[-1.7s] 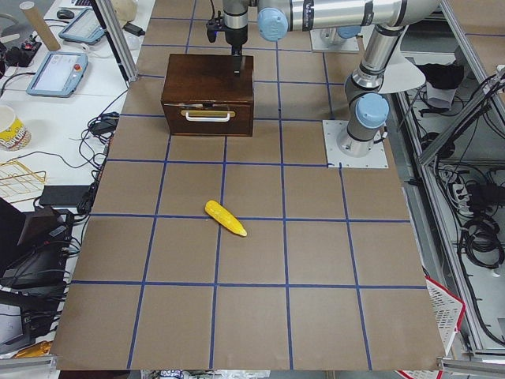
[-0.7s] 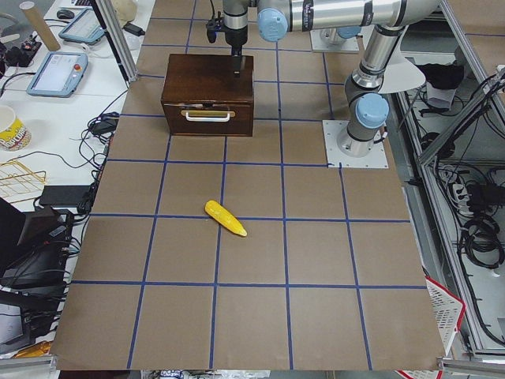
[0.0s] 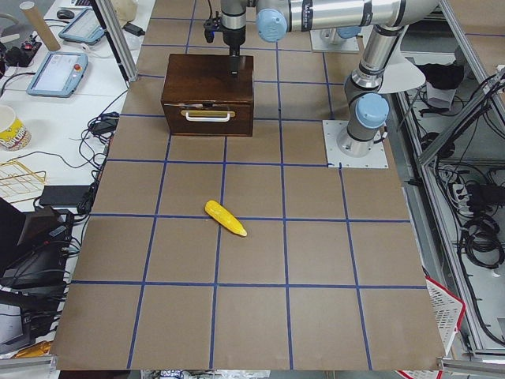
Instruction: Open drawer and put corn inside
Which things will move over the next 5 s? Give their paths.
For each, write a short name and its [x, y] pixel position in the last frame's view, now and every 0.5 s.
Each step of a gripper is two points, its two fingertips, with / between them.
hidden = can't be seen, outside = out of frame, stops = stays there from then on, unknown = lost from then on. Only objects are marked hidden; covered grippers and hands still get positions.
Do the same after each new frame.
robot's left gripper: [235, 78]/[236, 62] [236, 77]/[236, 62] [236, 78]/[237, 63] [233, 87]/[232, 71] [222, 99]/[223, 81] [220, 115]/[220, 95] [216, 127]/[217, 106] [211, 136]/[213, 114] [208, 140]/[211, 118] stops

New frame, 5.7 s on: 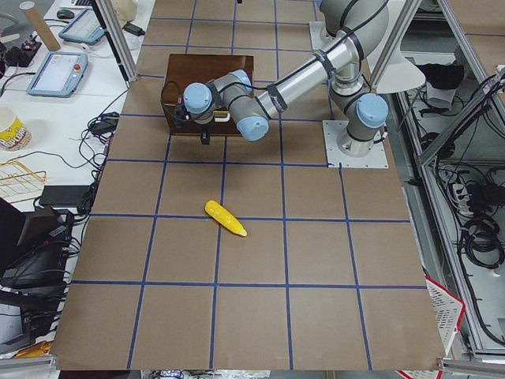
wooden drawer with white handle: [208, 110] [208, 110] [208, 110] [208, 111] [207, 113] [207, 115] [207, 117] [207, 120] [206, 123] stops
robot's left gripper: [208, 139]/[208, 118] [208, 140]/[209, 118] [209, 140]/[209, 119] [208, 142]/[209, 120] [206, 146]/[208, 124] [205, 150]/[207, 128] [204, 153]/[207, 132] [204, 158]/[207, 136] [203, 162]/[207, 140] [202, 166]/[206, 144] [202, 169]/[206, 147]

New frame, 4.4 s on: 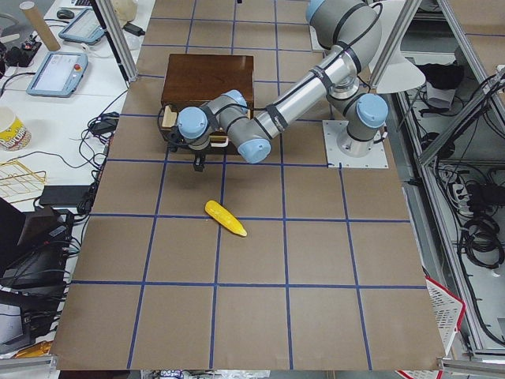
yellow corn cob: [225, 218] [225, 218] [225, 218] [225, 218] [225, 218] [225, 218] [225, 218] [224, 218] [222, 217] [215, 205] [204, 180]
robot's left gripper: [202, 166]/[206, 144] [203, 168]/[206, 147] [201, 169]/[205, 147] [195, 175]/[203, 154] [196, 190]/[211, 172] [203, 210]/[222, 195] [203, 222]/[223, 208] [208, 222]/[227, 208] [213, 219]/[223, 211] [205, 207]/[213, 200] [194, 179]/[199, 172]

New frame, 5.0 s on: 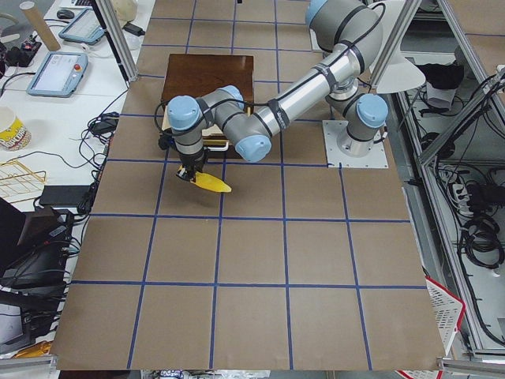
yellow corn cob: [204, 181] [202, 145] [201, 121] [203, 120] [206, 119] [207, 123] stops
robot's left gripper: [194, 179]/[200, 173] [191, 146]/[194, 141] [192, 116]/[195, 111] [197, 116]/[199, 111] [201, 122]/[202, 117] [201, 126]/[202, 121] [200, 132]/[203, 115] [198, 128]/[202, 107] [197, 115]/[203, 96] [202, 93]/[207, 76] [211, 69]/[213, 52]

